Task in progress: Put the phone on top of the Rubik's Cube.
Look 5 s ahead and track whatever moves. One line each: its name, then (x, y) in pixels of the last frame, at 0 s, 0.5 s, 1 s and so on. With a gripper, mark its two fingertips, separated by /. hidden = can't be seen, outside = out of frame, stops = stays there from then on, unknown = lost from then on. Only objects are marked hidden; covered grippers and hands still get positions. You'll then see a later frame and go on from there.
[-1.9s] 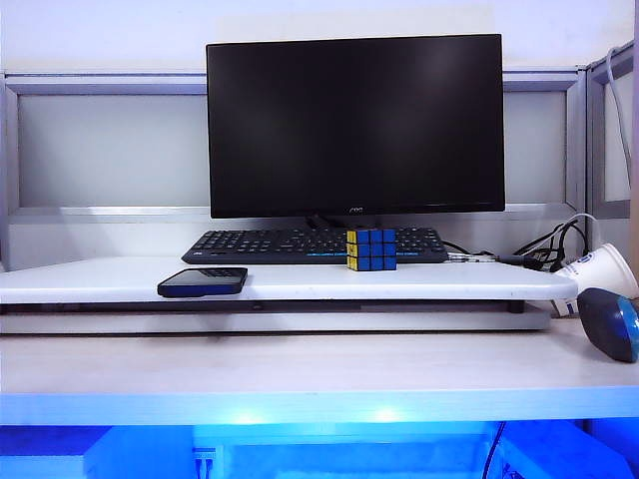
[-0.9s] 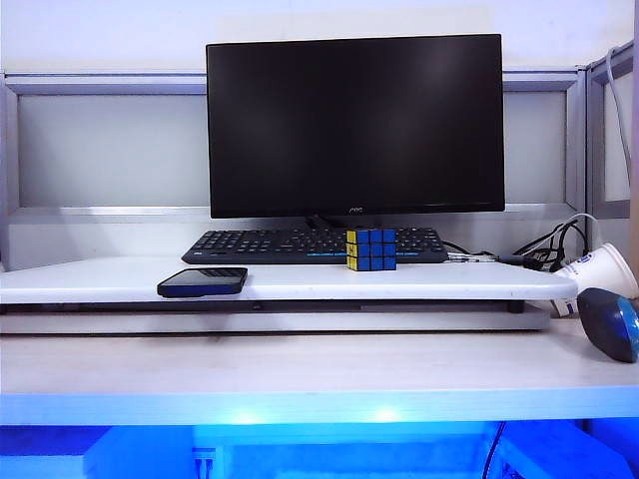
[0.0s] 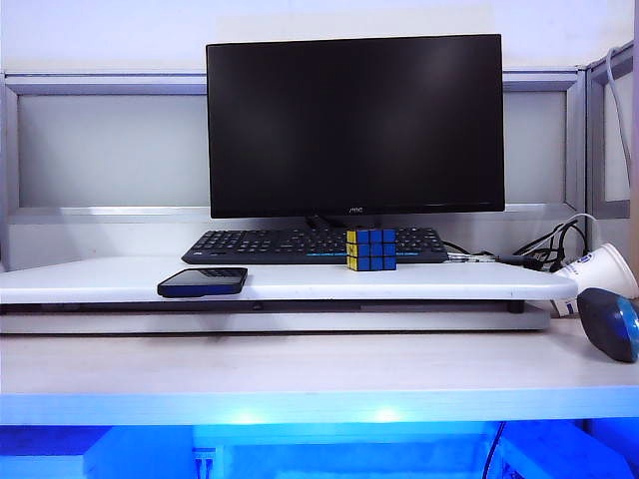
black smartphone: (203, 281) (203, 281) (203, 281) (203, 281) (203, 281) (203, 281) (203, 281) (203, 281) (201, 281) (195, 281) (187, 273)
robot's right gripper: outside outside (632, 64)/outside outside/(608, 112) (430, 6)/(464, 113) (336, 133)/(376, 221) (263, 189)/(302, 268) (231, 221)/(266, 295) (215, 246)/(245, 306) (207, 260)/(223, 292) (200, 270)/(202, 275)

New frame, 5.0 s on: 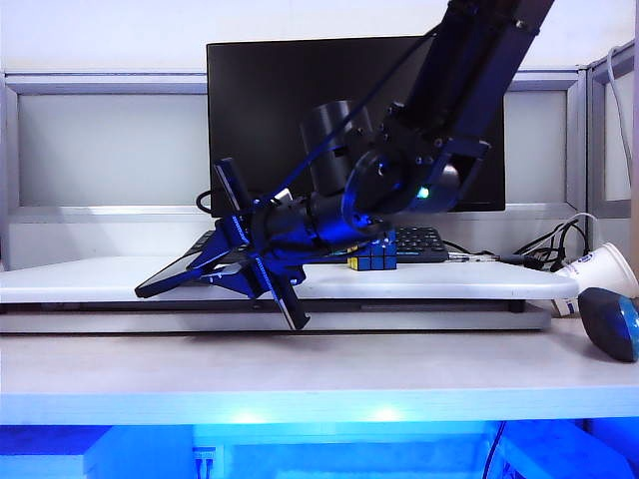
black smartphone: (187, 271) (223, 219) (293, 189) (357, 202) (367, 214) (371, 222) stops
robot's right gripper: (199, 268)/(201, 273) (225, 208)/(227, 214) (300, 182)/(302, 186) (367, 197)/(369, 201) (384, 207)/(386, 211) (385, 216)/(387, 220) (381, 214)/(390, 234) (377, 199)/(396, 247) (431, 168)/(450, 214) (479, 164)/(503, 181) (550, 143)/(551, 143)

